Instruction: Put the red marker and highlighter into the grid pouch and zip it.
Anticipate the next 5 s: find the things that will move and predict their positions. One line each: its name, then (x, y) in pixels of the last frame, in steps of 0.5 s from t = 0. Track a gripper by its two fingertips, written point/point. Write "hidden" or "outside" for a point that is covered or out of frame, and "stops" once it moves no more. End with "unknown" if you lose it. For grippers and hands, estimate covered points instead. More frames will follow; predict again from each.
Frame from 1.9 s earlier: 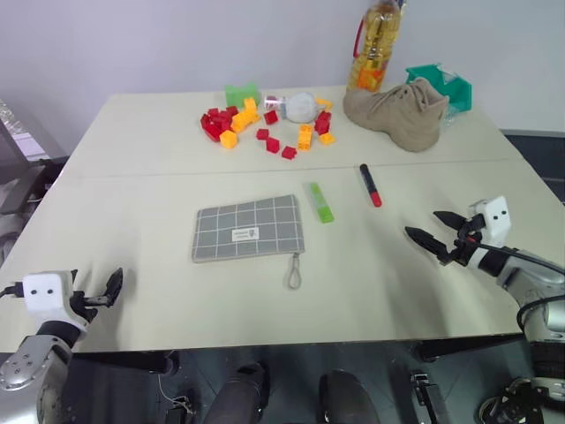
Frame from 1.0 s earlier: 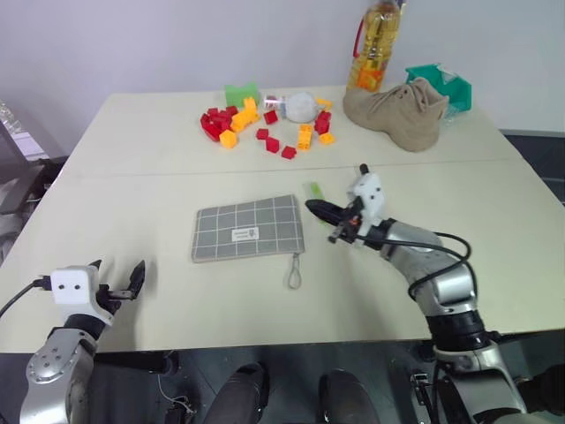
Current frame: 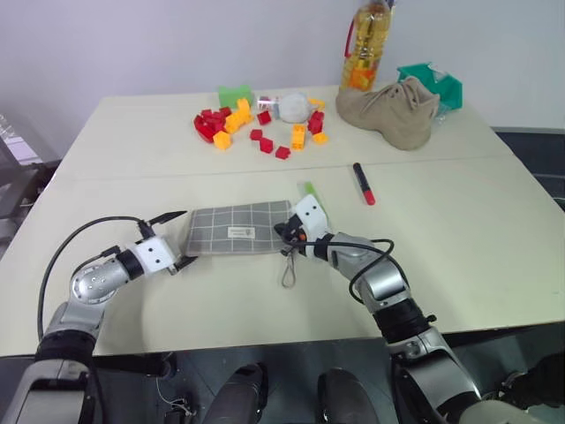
gray grid pouch: (240, 229) (242, 227) (243, 219) (236, 199) (236, 197) (247, 198) (258, 214) (231, 188) (223, 182) (225, 182) (227, 183)
left gripper: (187, 211)/(199, 256) (204, 223)/(204, 238) (202, 227)/(199, 237) (195, 222)/(197, 231) (195, 220)/(198, 229) (211, 221)/(213, 229) (218, 219)/(221, 225) (191, 208)/(195, 214) stops
right gripper: (274, 228)/(277, 224) (276, 229)/(279, 225) (286, 210)/(300, 198) (281, 204)/(306, 188) (279, 198)/(288, 192) (251, 214)/(255, 210) (222, 227)/(225, 223) (265, 212)/(286, 196) (293, 209)/(307, 192) (296, 208)/(309, 192) (303, 212)/(318, 199)

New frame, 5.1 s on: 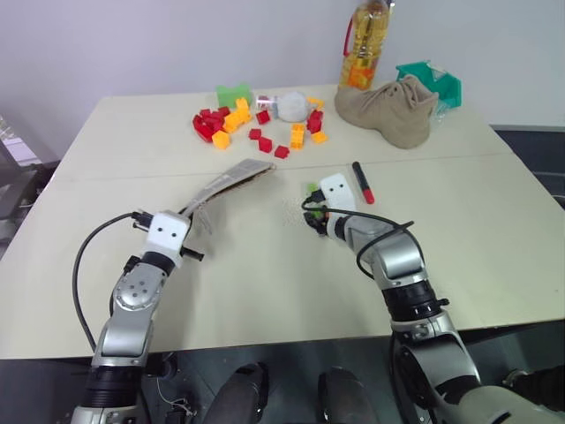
gray grid pouch: (228, 184) (232, 182) (237, 182) (239, 184) (239, 184) (245, 185) (260, 203) (266, 207) (257, 200) (251, 194) (251, 194)
green highlighter: (315, 202) (328, 175) (295, 181) (294, 187) (290, 192) (294, 193) (289, 211) (278, 212) hidden hidden hidden
red and black marker: (363, 183) hidden hidden hidden (363, 183) (363, 183) (363, 183) (363, 183) (363, 183) (364, 181) (325, 194)
left gripper: (188, 206)/(193, 212) (191, 206)/(197, 211) (196, 206)/(202, 209) (197, 206)/(203, 211) (197, 206)/(203, 211) (204, 208)/(210, 215) (223, 216)/(224, 226) (231, 221)/(230, 232) (221, 216)/(222, 224) (213, 212)/(216, 218) (213, 209)/(217, 216)
right gripper: (305, 213)/(320, 201) (333, 188)/(340, 180) (304, 199)/(313, 185) (301, 204)/(311, 190) (299, 208)/(308, 194) (301, 209)/(310, 195) (293, 224)/(302, 207) (292, 234)/(306, 200) (330, 214)/(344, 192) (365, 193)/(373, 186) (337, 207)/(344, 196)

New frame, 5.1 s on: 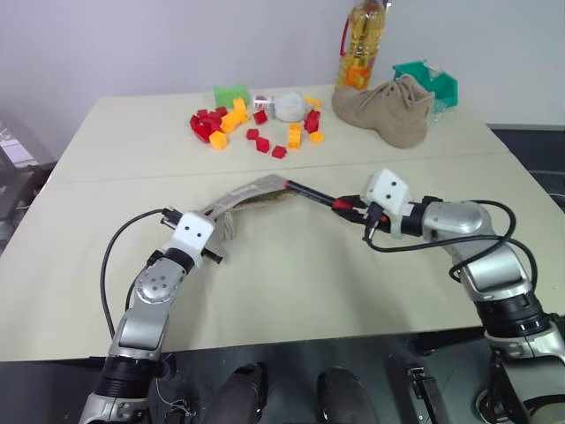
gray grid pouch: (251, 194) (257, 197) (267, 202) (271, 197) (284, 191) (289, 192) (296, 191) (306, 188) (312, 179) (303, 184) (267, 189)
red and black marker: (318, 196) (305, 208) (283, 210) (277, 201) (285, 194) (289, 191) hidden hidden (323, 175) (320, 184) hidden
left gripper: (214, 208)/(217, 216) (218, 211)/(222, 218) (231, 212)/(234, 220) (233, 209)/(237, 217) (242, 195)/(246, 200) (247, 192)/(251, 194) (253, 194)/(257, 197) (264, 196)/(268, 200) (271, 200)/(275, 204) (259, 197)/(263, 201) (220, 200)/(230, 204)
right gripper: (331, 209)/(338, 198) (319, 218)/(325, 207) (300, 222)/(304, 204) (296, 221)/(303, 180) (284, 207)/(284, 175) (278, 206)/(285, 173) (276, 208)/(294, 177) (269, 215)/(287, 192) (269, 215)/(281, 201) (282, 204)/(285, 199) (333, 177)/(339, 170)

